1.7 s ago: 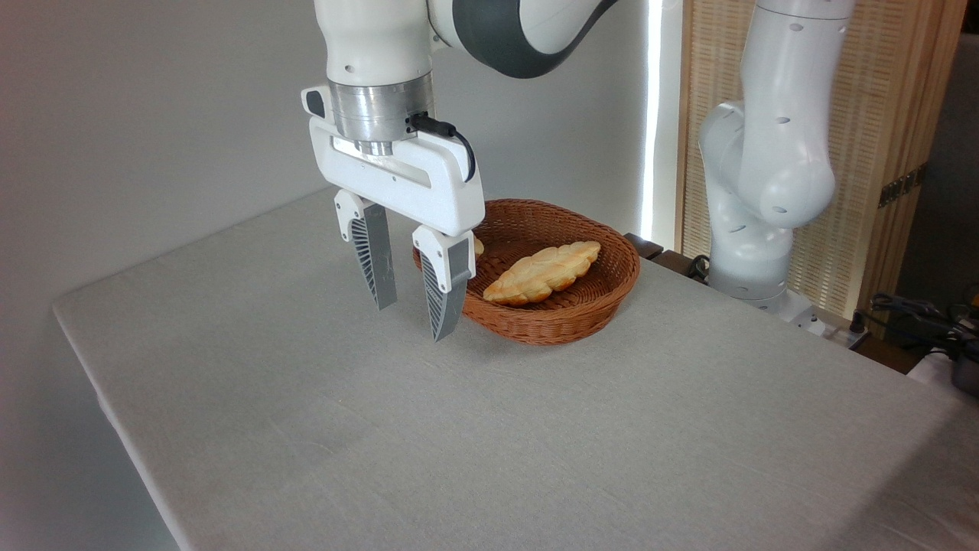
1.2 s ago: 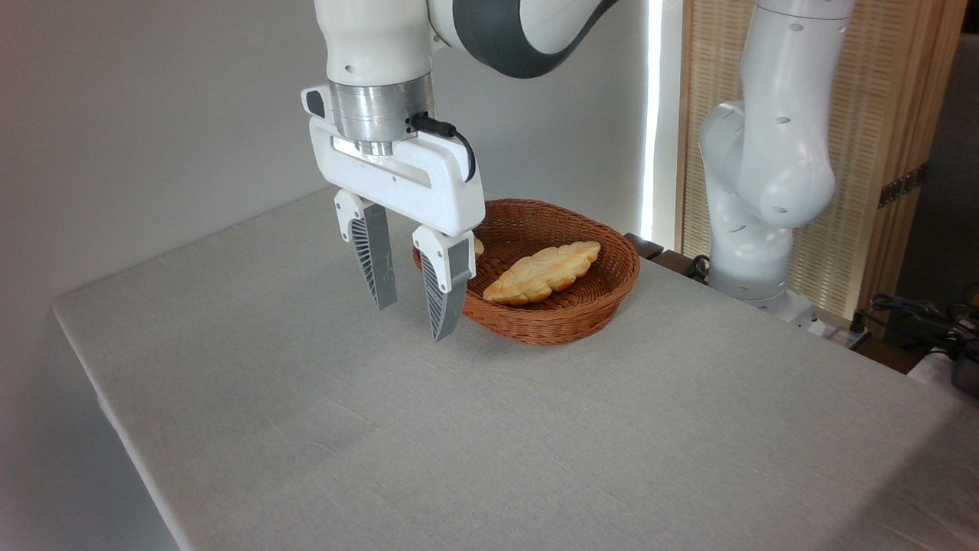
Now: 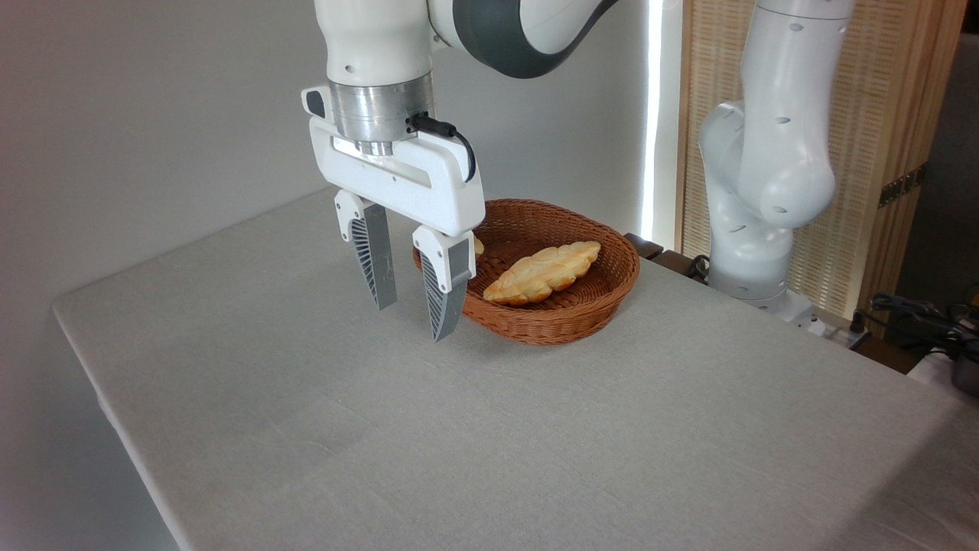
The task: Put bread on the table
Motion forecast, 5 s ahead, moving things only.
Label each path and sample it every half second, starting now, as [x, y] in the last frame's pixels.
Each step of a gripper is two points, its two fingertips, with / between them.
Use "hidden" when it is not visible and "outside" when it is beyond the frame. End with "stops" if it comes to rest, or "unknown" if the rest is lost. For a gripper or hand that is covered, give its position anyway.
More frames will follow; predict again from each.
robot gripper: [384, 308]/[439, 340] [384, 308]/[439, 340] [384, 308]/[439, 340] [384, 308]/[439, 340] [384, 308]/[439, 340] [383, 307]/[437, 339] [381, 293]/[430, 325] [379, 237]/[417, 271] [410, 200]/[437, 233] [431, 201]/[451, 231] [449, 212]/[464, 238]

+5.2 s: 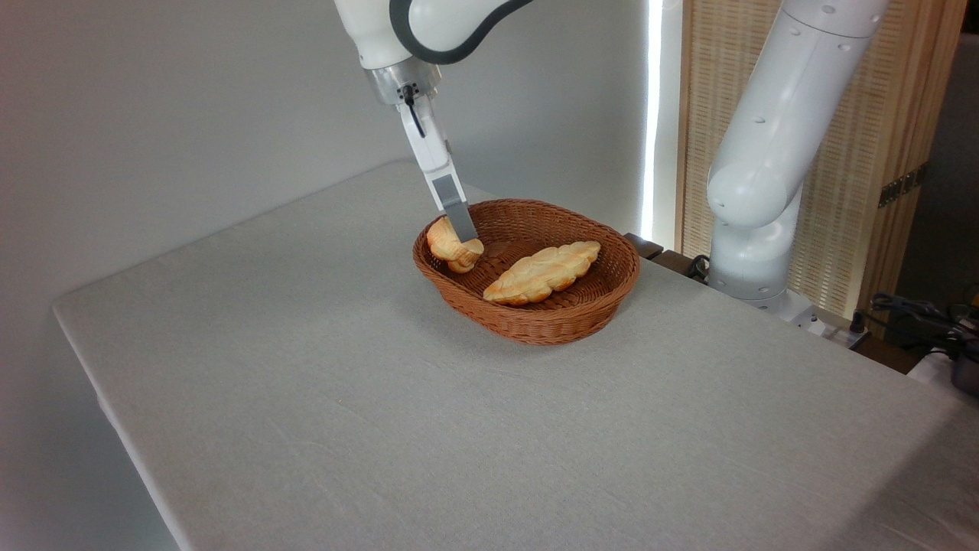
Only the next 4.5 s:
small round bread roll: [454, 245] [458, 244] [461, 243] [463, 240] [463, 236] [462, 233] [418, 222] [372, 275] [369, 317] [363, 338]
robot gripper: [456, 216]/[470, 240] [459, 221]/[466, 243] [463, 225]/[463, 246] [465, 227]/[460, 245] [463, 223]/[460, 236] [462, 219]/[459, 228] [419, 207]/[419, 217] [369, 259]/[376, 274] [359, 272]/[378, 302] [345, 282]/[372, 318]

